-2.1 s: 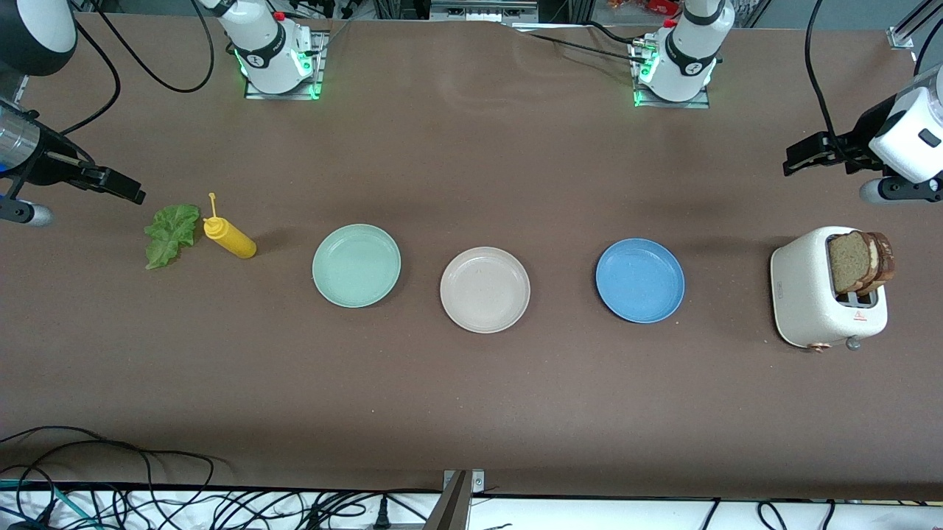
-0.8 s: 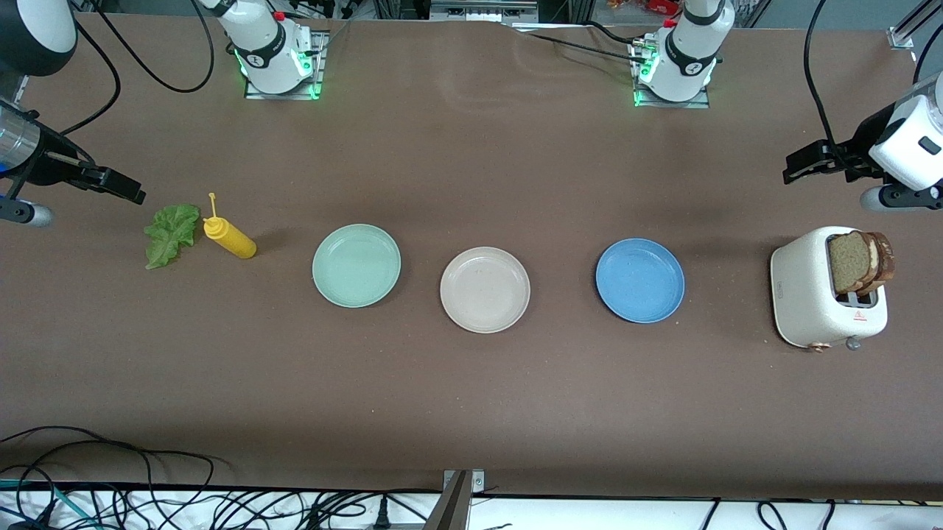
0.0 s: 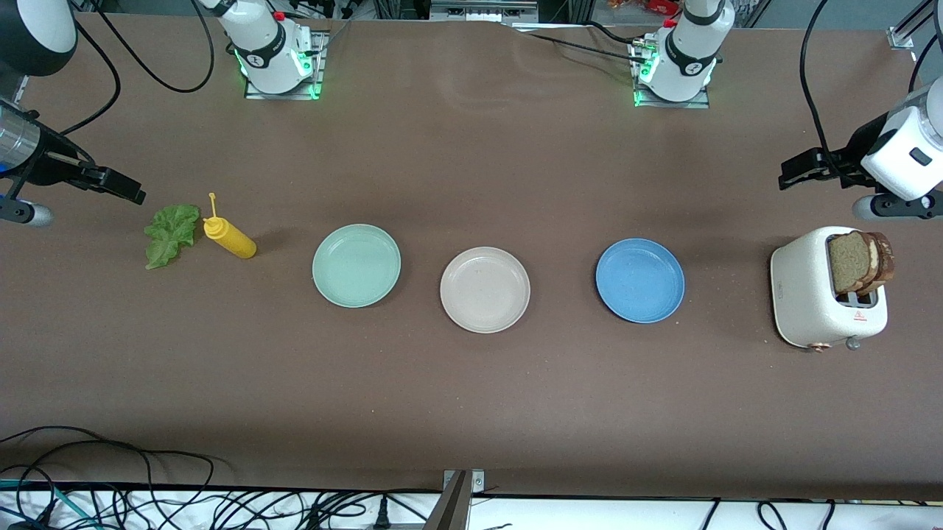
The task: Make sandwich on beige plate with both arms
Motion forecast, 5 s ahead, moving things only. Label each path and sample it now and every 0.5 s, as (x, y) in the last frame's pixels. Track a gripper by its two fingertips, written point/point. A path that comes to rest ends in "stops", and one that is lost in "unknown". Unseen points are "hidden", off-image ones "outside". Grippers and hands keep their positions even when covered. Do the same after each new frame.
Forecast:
robot's left gripper: (782, 183)/(838, 182) (780, 188)/(837, 186) (779, 189)/(836, 187) (779, 189)/(835, 188) (778, 190)/(834, 189) (777, 190)/(834, 189) (777, 190)/(834, 189) (776, 192)/(832, 190) (776, 192)/(832, 191) (776, 193)/(832, 191) (800, 212)/(855, 214)

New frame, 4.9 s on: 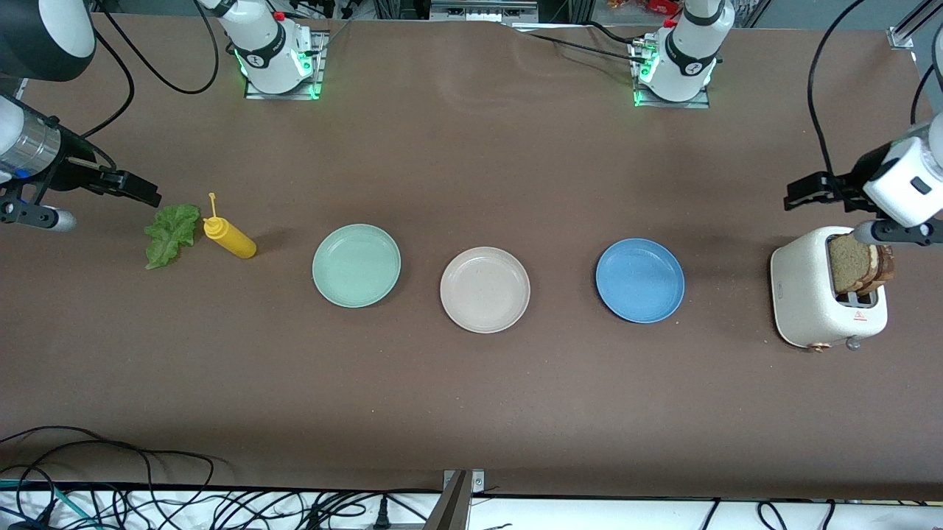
robot's left gripper: (788, 205)/(844, 207) (824, 237)/(878, 238) (838, 266)/(891, 269) (835, 275)/(885, 278) (836, 275)/(885, 278) (827, 275)/(875, 279) (828, 275)/(875, 279) (830, 275)/(877, 280) (833, 276)/(879, 280) (829, 272)/(873, 276) (830, 261)/(852, 264)

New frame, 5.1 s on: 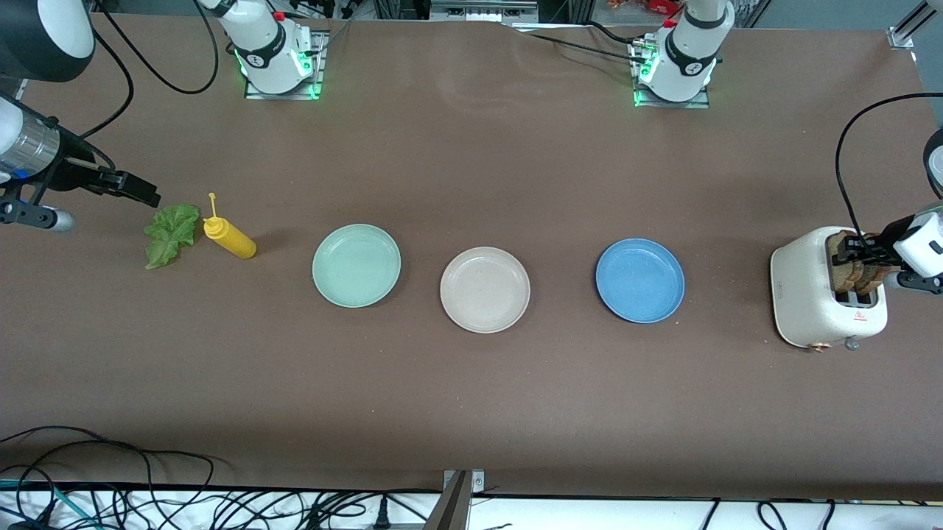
brown bread slice: (847, 262) (848, 262) (864, 265) (813, 267) (688, 238) (566, 226) (504, 254) (487, 267) (469, 280) (469, 285) (479, 289)
robot's left gripper: (832, 261)/(850, 263) (842, 261)/(848, 262) (877, 261)/(882, 262) (822, 261)/(827, 262) (695, 231)/(699, 234) (570, 223)/(574, 225) (505, 257)/(509, 257) (470, 278)/(473, 278) (469, 281)/(473, 281) (473, 283)/(476, 283) (474, 289)/(495, 292)
robot's right gripper: (104, 190)/(154, 202) (104, 190)/(154, 202) (104, 190)/(154, 202) (103, 190)/(152, 202) (101, 190)/(151, 202) (94, 190)/(143, 204) (96, 195)/(145, 208) (87, 196)/(135, 210) (77, 205)/(123, 222) (102, 236)/(145, 246) (129, 230)/(167, 239)

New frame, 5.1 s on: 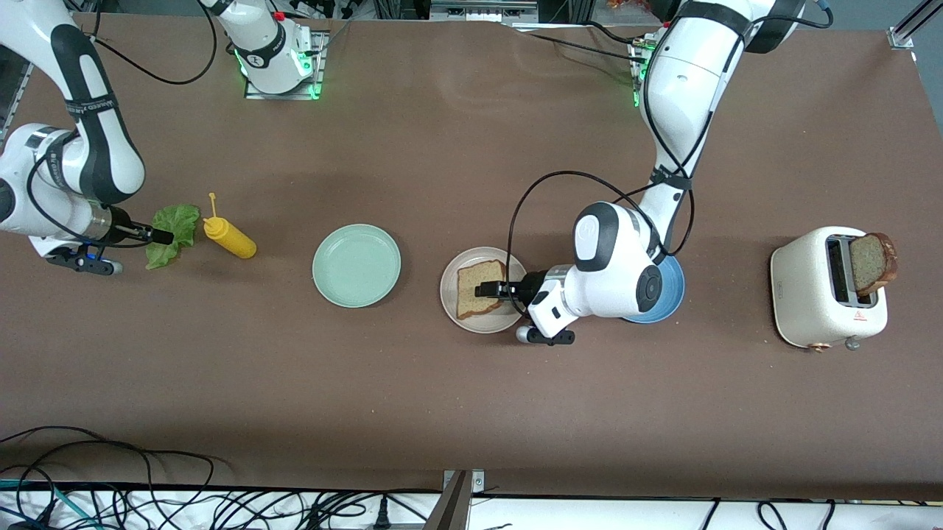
green lettuce leaf: (171, 234) (171, 234) (172, 228) (143, 228) (87, 218) (150, 226) (274, 252) (380, 267) (436, 274) (458, 274) (472, 277)
robot's left gripper: (476, 290)/(500, 294) (505, 295)/(538, 302) (570, 282)/(607, 292) (643, 274)/(685, 283) (714, 260)/(763, 266) (767, 227)/(823, 233) stops
robot's right gripper: (131, 229)/(168, 238) (146, 230)/(181, 239) (154, 234)/(179, 240) (152, 240)/(155, 241) (93, 227)/(96, 228) (156, 236)/(158, 237) (272, 261)/(273, 263) (374, 278)/(376, 280) (429, 286)/(430, 288) (449, 285)/(450, 287) (461, 286)/(463, 288)

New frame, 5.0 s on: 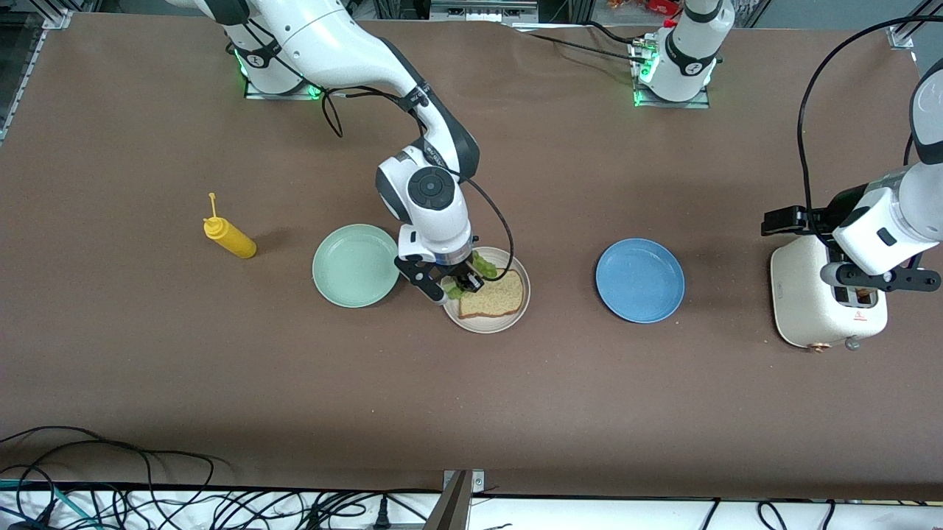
green lettuce leaf: (471, 277) (476, 284) (481, 291) stops
robot's left gripper: (764, 229)/(818, 233) (764, 229)/(818, 234) (763, 229)/(817, 234) (763, 229)/(817, 234) (772, 232)/(826, 236) (804, 249)/(859, 251) (843, 263)/(896, 271) (855, 266)/(907, 279) (868, 268)/(919, 281) stops
robot's right gripper: (461, 286)/(463, 287) (464, 293)/(466, 295) (466, 298)/(469, 302) (461, 290)/(476, 311) (431, 282)/(453, 315) (335, 256)/(370, 285) (190, 234)/(237, 244) (119, 234)/(158, 219) (133, 247)/(156, 213) (156, 239)/(168, 198) (184, 233)/(192, 193)

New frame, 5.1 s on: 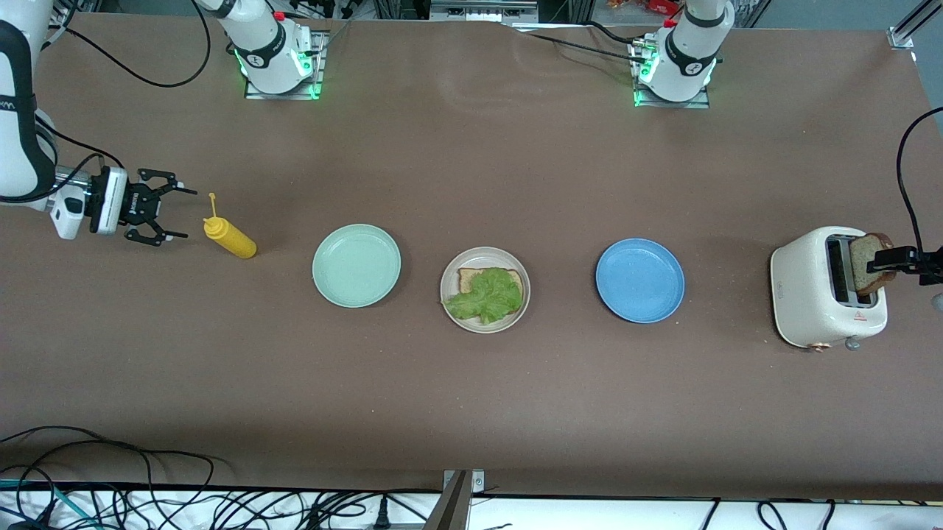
yellow mustard bottle: (230, 236) (230, 236) (230, 236) (230, 236) (230, 238) (248, 256) (274, 281) (309, 295) (351, 289) (371, 282) (380, 276)
robot's right gripper: (188, 234)/(196, 194) (205, 243)/(214, 205) (215, 251)/(226, 214) (227, 256)/(237, 219) (241, 255)/(248, 232) (245, 268)/(250, 254) (266, 299)/(270, 291) (311, 308)/(314, 304) (343, 301)/(346, 296) (364, 288)/(366, 284) (372, 279)/(374, 275)

